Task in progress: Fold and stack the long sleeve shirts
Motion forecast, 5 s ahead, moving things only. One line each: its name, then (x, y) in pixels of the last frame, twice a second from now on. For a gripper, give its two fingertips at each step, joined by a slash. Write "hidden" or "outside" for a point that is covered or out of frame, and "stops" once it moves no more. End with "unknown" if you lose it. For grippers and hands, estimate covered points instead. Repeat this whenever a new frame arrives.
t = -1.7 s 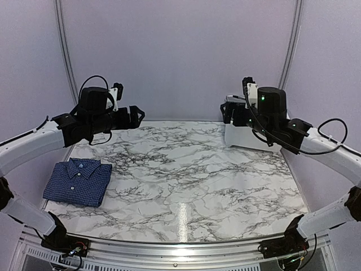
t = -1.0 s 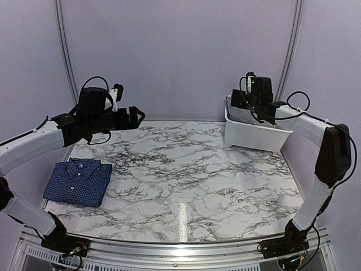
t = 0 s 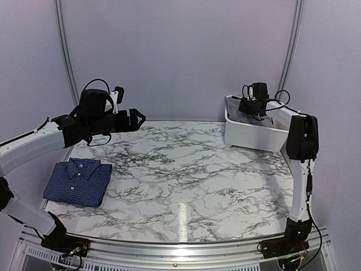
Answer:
grey long sleeve shirt: (249, 114) (220, 109) (190, 104) (175, 123) (169, 160) (165, 190) (165, 190) (172, 186) (174, 184) (166, 164) (173, 165)
robot's left gripper: (125, 120)/(144, 118) (125, 120)/(144, 117) (123, 117)/(142, 114) (121, 127)/(139, 124) (124, 160)/(141, 158) (104, 186)/(121, 177) (105, 190)/(122, 181) (119, 198)/(130, 193) (136, 193)/(140, 192) (139, 138)/(139, 138) (158, 107)/(158, 107)
robot's right gripper: (241, 107)/(241, 107) (237, 88)/(237, 88) (199, 53)/(199, 53) (194, 113)/(201, 113) (178, 164)/(189, 157) (141, 191)/(150, 177) (147, 185)/(150, 181) (156, 159)/(156, 159) (169, 149)/(169, 149) (214, 167)/(214, 167) (233, 193)/(233, 192)

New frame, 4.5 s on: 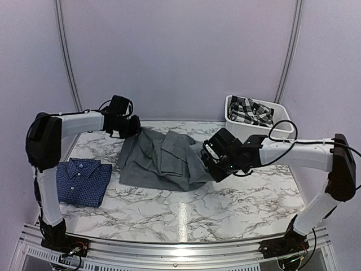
grey long sleeve shirt: (164, 161) (174, 166) (184, 170) (194, 175) (194, 175) (194, 175) (193, 174) (191, 173) (188, 170) (183, 164) (178, 161)
robot's left gripper: (141, 131)/(141, 131) (159, 107)/(159, 107) (159, 120)/(171, 115) (164, 157)/(175, 154) (166, 155)/(174, 153) (166, 155)/(172, 154) (172, 154)/(172, 154) (162, 144)/(162, 144) (132, 126)/(132, 126) (69, 96)/(69, 96) (60, 81)/(60, 81)
robot's right gripper: (215, 171)/(215, 171) (232, 193)/(234, 193) (220, 162)/(237, 158) (192, 159)/(207, 154) (191, 166)/(203, 162) (199, 166)/(199, 166) (199, 165)/(199, 165) (201, 157)/(202, 157) (207, 149)/(207, 149) (245, 97)/(245, 97) (260, 91)/(260, 91)

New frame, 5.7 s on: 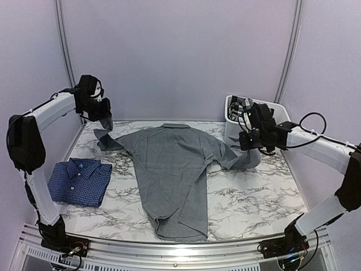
grey long sleeve shirt: (175, 171) (175, 173) (175, 173) (175, 173) (175, 173) (174, 174) (169, 177) stops
robot's left gripper: (109, 115)/(109, 115) (107, 134)/(120, 131) (151, 168)/(164, 171) (157, 200)/(172, 207) (161, 209)/(172, 217) (148, 214)/(148, 214) (128, 216)/(128, 216) (116, 218)/(119, 218) (108, 208)/(116, 205) (131, 206)/(143, 209) (140, 215)/(150, 219)
robot's right gripper: (246, 140)/(246, 140) (223, 154)/(233, 151) (194, 172)/(206, 167) (191, 181)/(204, 176) (207, 182)/(208, 182) (214, 183)/(222, 180) (183, 192)/(198, 185) (205, 202)/(206, 201) (203, 200)/(211, 196) (180, 189)/(191, 183) (181, 191)/(192, 185)

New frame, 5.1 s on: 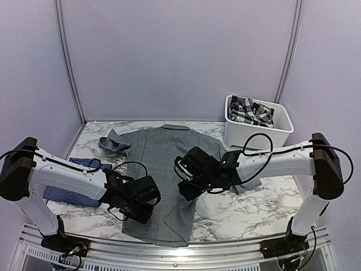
grey long sleeve shirt: (168, 178) (168, 178) (168, 179) (171, 180) (173, 182) (173, 184) (173, 184) (174, 185) stops
robot's left gripper: (142, 215)/(148, 218) (144, 212)/(144, 212) (133, 205)/(133, 205) (110, 212)/(110, 212) (110, 222)/(111, 222) (103, 206)/(115, 200) (116, 176)/(129, 173) (116, 179)/(129, 177) (99, 151)/(109, 145) (96, 144)/(104, 139) (101, 147)/(105, 144)
robot's right gripper: (180, 193)/(192, 185) (175, 207)/(187, 196) (183, 211)/(184, 210) (207, 209)/(207, 209) (223, 211)/(226, 210) (210, 191)/(220, 186) (206, 202)/(213, 198) (223, 228)/(230, 224) (205, 184)/(216, 181) (195, 172)/(206, 169) (193, 169)/(204, 165)

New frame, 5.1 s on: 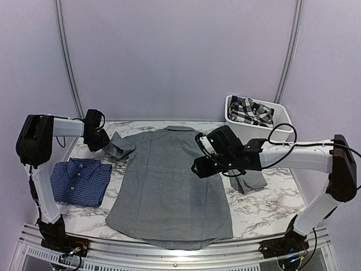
robot's left gripper: (102, 145)/(104, 144) (106, 120)/(106, 120) (139, 147)/(139, 147) (105, 142)/(113, 137) (103, 136)/(116, 132) (140, 157)/(153, 157) (142, 162)/(153, 161) (144, 162)/(147, 162) (142, 161)/(148, 162) (142, 162)/(149, 162) (144, 160)/(144, 160)

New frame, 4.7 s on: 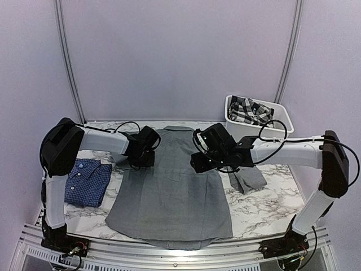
robot's left gripper: (142, 162)/(147, 162) (143, 157)/(143, 157) (155, 146)/(155, 146) (166, 142)/(166, 142) (172, 132)/(172, 132) (177, 126)/(177, 126) (178, 125)/(178, 125) (160, 131)/(167, 125) (122, 183)/(129, 180) (109, 218)/(114, 217) (102, 219)/(107, 217)
robot's right gripper: (192, 163)/(204, 159) (192, 163)/(204, 159) (182, 156)/(195, 151) (168, 148)/(181, 140) (164, 150)/(181, 143) (166, 137)/(184, 135) (172, 133)/(179, 132) (177, 132)/(177, 132) (178, 111)/(178, 111) (175, 108)/(175, 108) (175, 107)/(175, 107)

